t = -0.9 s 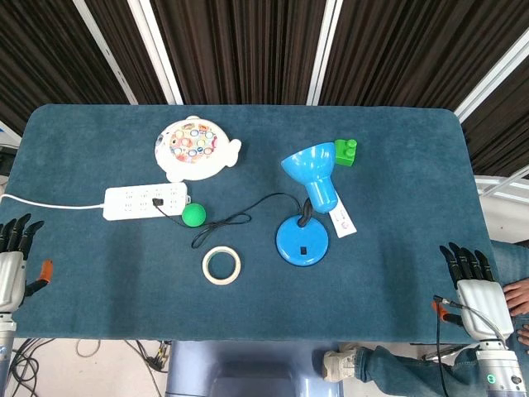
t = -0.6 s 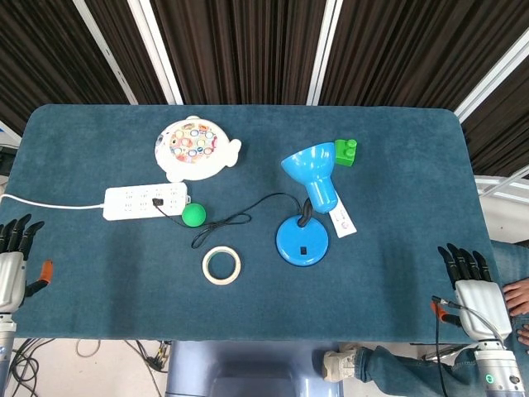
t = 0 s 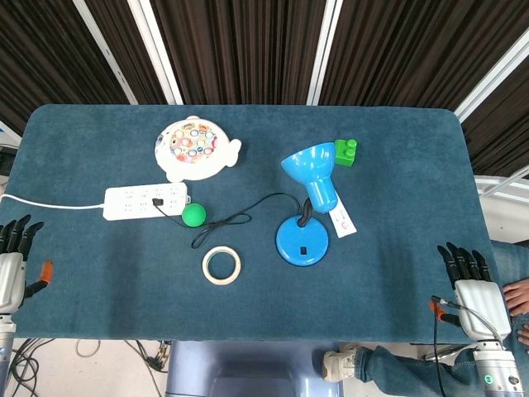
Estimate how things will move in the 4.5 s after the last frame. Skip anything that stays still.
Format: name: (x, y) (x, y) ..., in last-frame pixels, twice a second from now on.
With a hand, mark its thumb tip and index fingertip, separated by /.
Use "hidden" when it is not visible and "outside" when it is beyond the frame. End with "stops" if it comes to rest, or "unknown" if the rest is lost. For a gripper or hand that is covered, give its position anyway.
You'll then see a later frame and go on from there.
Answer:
right robot hand: (431, 301)/(438, 246) (412, 303)/(414, 247) (350, 281)/(341, 239) (319, 284)/(309, 241) (315, 289)/(303, 249) (314, 292)/(303, 251) (315, 294)/(303, 252) (317, 289)/(303, 250) (360, 278)/(352, 232) (428, 299)/(434, 242)

